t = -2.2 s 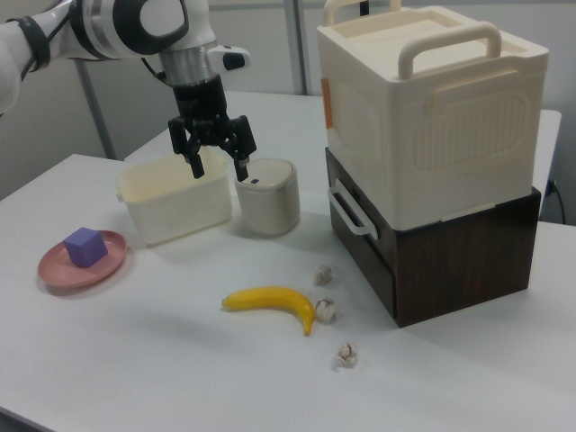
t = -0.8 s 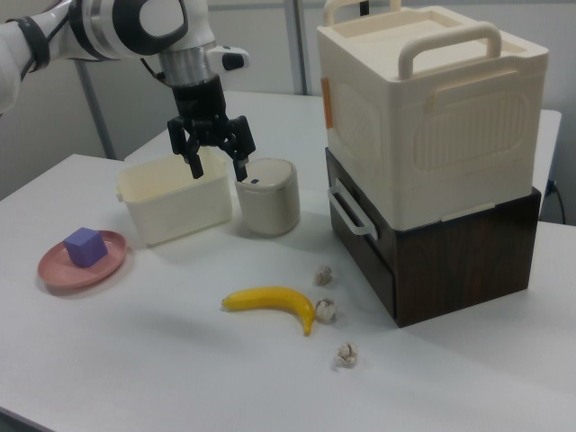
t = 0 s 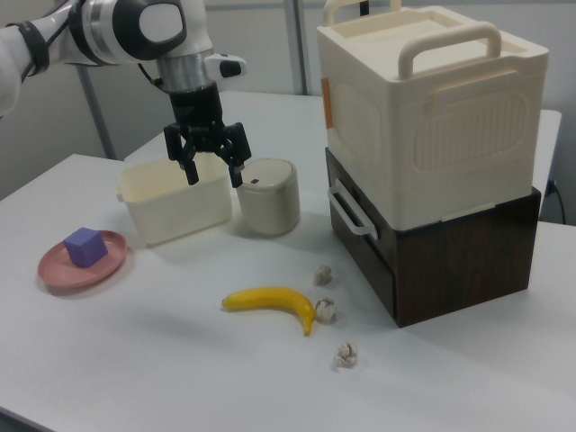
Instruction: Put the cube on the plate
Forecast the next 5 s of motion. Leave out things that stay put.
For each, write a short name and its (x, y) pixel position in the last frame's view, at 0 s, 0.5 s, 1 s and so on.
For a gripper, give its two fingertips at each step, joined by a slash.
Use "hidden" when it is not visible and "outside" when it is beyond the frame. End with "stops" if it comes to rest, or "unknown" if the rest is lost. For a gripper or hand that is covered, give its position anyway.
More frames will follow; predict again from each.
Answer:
gripper: (239, 186)/(199, 184) (237, 189)/(197, 187) (236, 189)/(197, 186) (236, 190)/(197, 187) (230, 195)/(191, 192) (228, 195)/(189, 189) (230, 192)/(192, 186) (230, 192)/(192, 186) (197, 185)/(158, 181) (115, 185)/(78, 180) (96, 230)/(64, 225)

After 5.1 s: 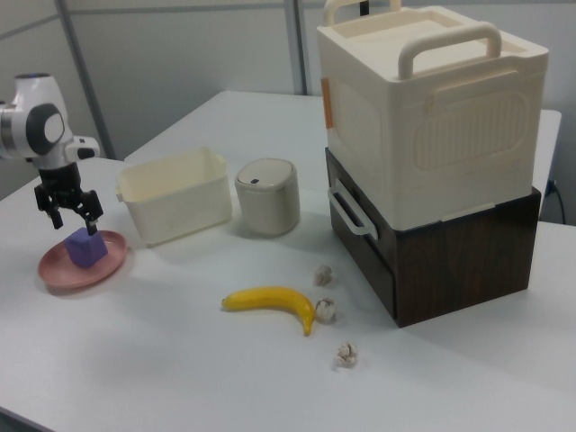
purple cube: (85, 247) (88, 243) (90, 238) (109, 240) (154, 252) (196, 264) stops
gripper: (96, 235)/(64, 229) (95, 245)/(65, 239) (95, 244)/(79, 241) (117, 230)/(98, 229) (196, 259)/(177, 258) (207, 260)/(186, 259) (220, 225)/(186, 224) (211, 204)/(176, 202) (186, 183)/(149, 181) (207, 218)/(171, 216) (218, 255)/(184, 252)

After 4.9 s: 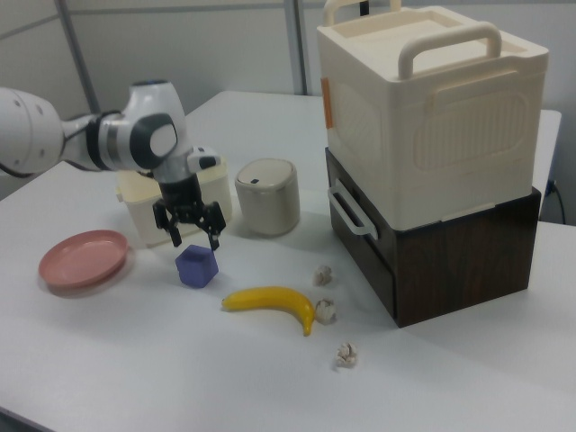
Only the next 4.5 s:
purple cube: (197, 266) (195, 266) (180, 260) (148, 247) (102, 251) (76, 255) stops
gripper: (217, 247)/(183, 245) (213, 263)/(184, 261) (208, 263)/(189, 262) (175, 244)/(155, 243) (111, 241)/(92, 240) (92, 254)/(75, 252) (101, 248)/(72, 246) (112, 203)/(84, 199) (174, 192)/(144, 187) (205, 189)/(171, 180)

